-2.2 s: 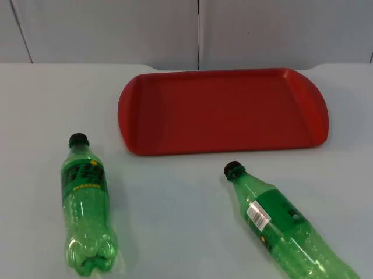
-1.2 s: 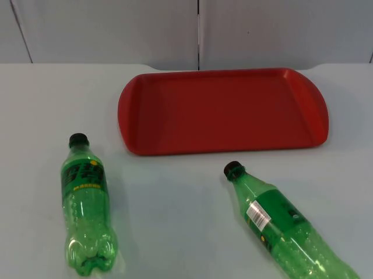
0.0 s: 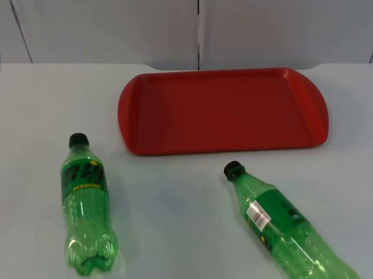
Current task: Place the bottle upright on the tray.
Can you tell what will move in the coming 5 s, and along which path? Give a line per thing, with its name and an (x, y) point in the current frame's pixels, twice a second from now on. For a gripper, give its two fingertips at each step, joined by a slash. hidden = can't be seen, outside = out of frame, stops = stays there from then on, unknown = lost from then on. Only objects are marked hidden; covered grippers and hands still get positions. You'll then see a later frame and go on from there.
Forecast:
green plastic bottle: (87, 209) (87, 209) (87, 209) (87, 209) (87, 209) (87, 209) (87, 209) (87, 209) (87, 209) (84, 208) (81, 195)
robot's left gripper: outside outside/(21, 25) outside/(62, 55) (39, 103)/(101, 85) (39, 141)/(102, 127) (55, 177)/(114, 167) (63, 180)/(120, 171) (63, 185)/(118, 173) (65, 191)/(120, 181) (77, 192)/(106, 188) (76, 191)/(106, 187)

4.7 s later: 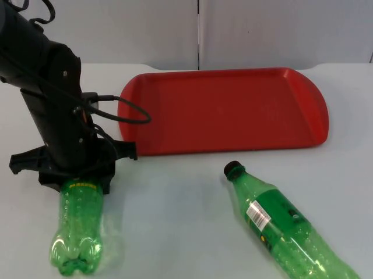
green plastic bottle: (81, 208) (81, 187) (97, 42) hidden hidden (164, 5) (175, 16) (182, 36) (185, 51) (186, 59) (187, 65)
robot's left gripper: (76, 192)/(106, 188) (79, 166)/(109, 161) outside outside outside outside outside outside/(210, 6) (187, 27)/(209, 36) (188, 35)/(209, 45) (193, 38)/(214, 49)

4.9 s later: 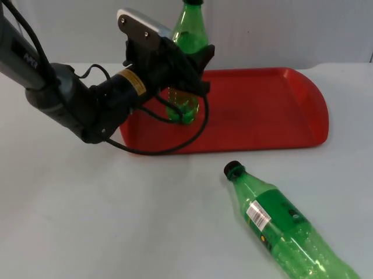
green plastic bottle: (188, 65) (185, 65) (182, 65) (181, 64) stops
robot's left gripper: (193, 38)/(213, 49) (189, 36)/(218, 51) (186, 34)/(221, 53) (185, 33)/(221, 53) (173, 41)/(209, 59) (166, 73)/(202, 91) (148, 87)/(186, 107) (128, 87)/(171, 107) (97, 29)/(148, 51) outside outside

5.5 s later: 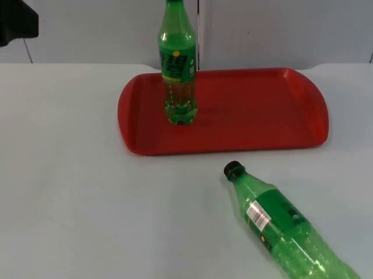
robot's left gripper: outside/(18, 18) outside outside outside outside stops

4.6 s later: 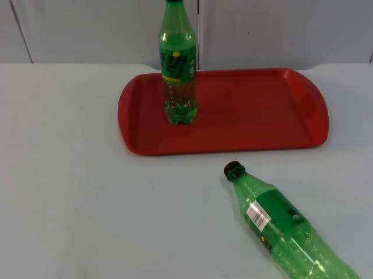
robot's right gripper: outside outside outside outside outside outside outside (289, 158)/(345, 140) (259, 206)/(314, 187) (245, 220)/(297, 199) (243, 231)/(283, 214)

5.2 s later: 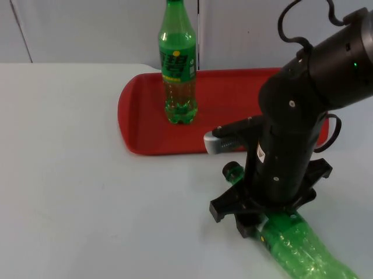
green plastic bottle: (287, 235) (287, 235) (288, 235) (291, 237) (291, 190) (311, 101) (335, 17) (290, 10) (287, 13) (268, 23) (264, 45)
robot's right gripper: (248, 229)/(278, 216) (249, 229)/(279, 217) (251, 230)/(280, 218) (255, 233)/(284, 220) (253, 173)/(283, 159) (282, 80)/(316, 66) outside outside outside outside (255, 29)/(278, 27)

